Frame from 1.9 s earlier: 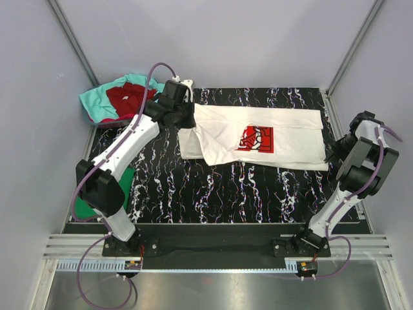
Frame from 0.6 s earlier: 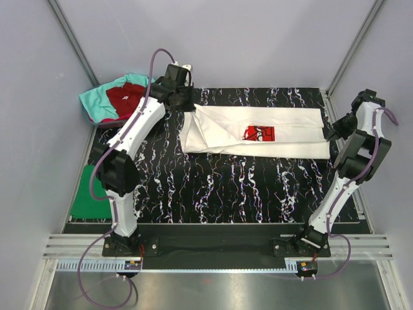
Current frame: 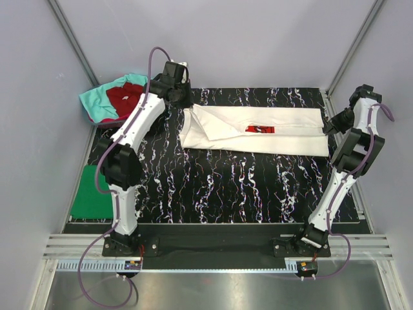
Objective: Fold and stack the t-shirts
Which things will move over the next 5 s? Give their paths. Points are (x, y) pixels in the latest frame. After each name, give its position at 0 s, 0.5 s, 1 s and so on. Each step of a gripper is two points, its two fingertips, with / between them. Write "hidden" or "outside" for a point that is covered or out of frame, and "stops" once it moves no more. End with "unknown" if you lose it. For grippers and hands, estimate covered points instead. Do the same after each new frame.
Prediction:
robot's left gripper: (191, 106)/(191, 106) (191, 106)/(191, 106) (188, 106)/(188, 106) (190, 103)/(190, 103) (190, 104)/(190, 104) (192, 102)/(192, 102) (192, 103)/(192, 103) (191, 101)/(191, 101) (193, 96)/(193, 96) (194, 98)/(194, 98) (189, 98)/(198, 94)
robot's right gripper: (327, 135)/(327, 135) (325, 134)/(325, 134) (323, 132)/(323, 132) (322, 131)/(322, 131) (321, 130)/(321, 130) (320, 130)/(320, 130) (320, 130)/(320, 130) (320, 129)/(320, 129) (319, 128)/(319, 128) (319, 129)/(319, 129) (317, 125)/(325, 136)

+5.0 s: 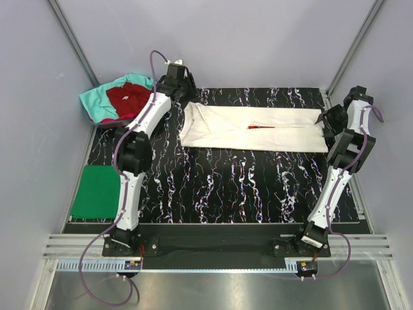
white t-shirt with red print: (254, 129) (254, 129) (254, 129) (256, 131) (259, 133) (258, 133) (257, 135) (252, 148) (247, 161) stops
robot's left gripper: (190, 97)/(198, 95) (193, 100)/(199, 99) (204, 128)/(208, 128) (191, 142)/(196, 141) (184, 151)/(189, 150) (187, 121)/(198, 120) (190, 135)/(200, 134) (179, 160)/(189, 159) (171, 163)/(186, 162) (171, 144)/(183, 139) (171, 146)/(182, 140)
robot's right gripper: (317, 125)/(324, 136) (321, 124)/(332, 136) (313, 132)/(319, 138) (307, 142)/(314, 147) (310, 150)/(318, 155) (310, 151)/(318, 156) (310, 151)/(318, 156) (308, 161)/(317, 167) (301, 157)/(315, 167) (217, 154)/(226, 164) (201, 162)/(203, 166)

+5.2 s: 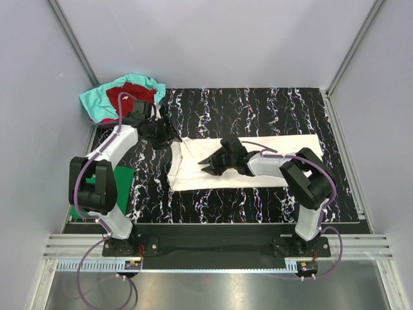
robot's left gripper: (170, 146)/(181, 140) (167, 145)/(178, 139) (167, 147)/(177, 141) (167, 147)/(178, 141) (168, 149)/(178, 142) (174, 156)/(183, 149) (178, 151)/(184, 149) (182, 150)/(190, 147) (182, 153)/(188, 151) (182, 150)/(190, 148) (185, 154)/(190, 153)
robot's right gripper: (200, 164)/(202, 169) (202, 167)/(205, 173) (201, 166)/(204, 172) (205, 168)/(205, 169) (207, 169)/(207, 169) (214, 169)/(214, 169) (215, 170)/(215, 170) (220, 171)/(220, 171) stops

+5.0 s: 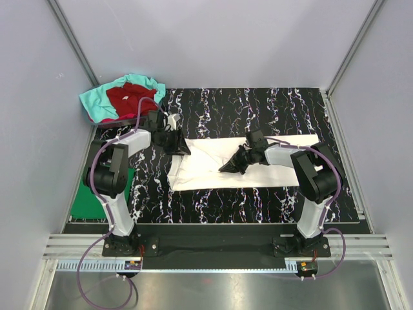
robot's left gripper: (185, 154)/(191, 153) (186, 156)/(191, 155) (186, 156)/(186, 156) (186, 172)/(186, 172) (187, 179)/(187, 179) (180, 179)/(189, 177) (183, 164)/(190, 162) (182, 161)/(189, 159) (187, 161)/(189, 161) (184, 163)/(190, 160) (180, 165)/(185, 164)
robot's right gripper: (221, 170)/(221, 170) (220, 171)/(220, 171) (222, 169)/(222, 169) (226, 174)/(226, 174) (228, 181)/(228, 181) (229, 184)/(233, 186) (232, 168)/(239, 173) (231, 164)/(236, 167) (233, 164)/(233, 164) (236, 162)/(237, 163) (235, 167)/(240, 170)

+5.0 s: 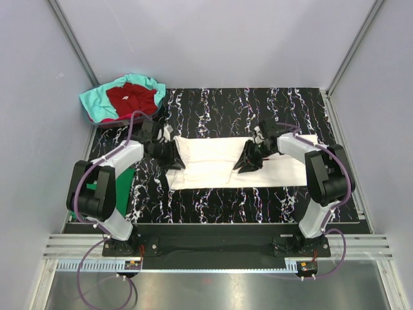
robot's left gripper: (181, 168)/(185, 167) (184, 178)/(188, 177) (184, 182)/(188, 180) (185, 179)/(187, 178) (177, 181)/(184, 179) (194, 161)/(196, 159) (198, 162)/(200, 161) (189, 164)/(192, 162) (191, 172)/(194, 170) (188, 185)/(192, 183) (179, 167)/(186, 165)
robot's right gripper: (234, 169)/(239, 172) (226, 178)/(229, 180) (226, 181)/(230, 183) (228, 181)/(228, 181) (229, 181)/(236, 184) (222, 158)/(222, 158) (212, 166)/(212, 166) (213, 166)/(213, 166) (216, 168)/(219, 170) (219, 177)/(227, 181) (224, 164)/(242, 162)

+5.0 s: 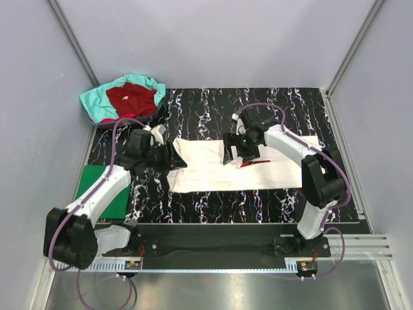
white t-shirt with red print: (247, 164) (247, 164) (247, 162) (253, 143) (269, 137) (271, 137) (268, 139) (248, 151) (229, 159) (216, 163) (216, 162)
robot's left gripper: (179, 167)/(186, 165) (173, 173)/(182, 171) (168, 175)/(178, 173) (167, 176)/(176, 174) (170, 178)/(179, 174) (172, 183)/(181, 179) (170, 185)/(180, 182) (171, 184)/(181, 181) (171, 183)/(181, 180) (171, 188)/(181, 184) (178, 195)/(188, 191)
robot's right gripper: (224, 164)/(242, 162) (217, 168)/(227, 153) (213, 170)/(222, 155) (223, 133)/(239, 126) (242, 121)/(259, 118) (274, 134)/(294, 132) (273, 144)/(291, 141) (252, 154)/(271, 156) (200, 167)/(220, 172) (203, 129)/(223, 127) (214, 128)/(231, 126)

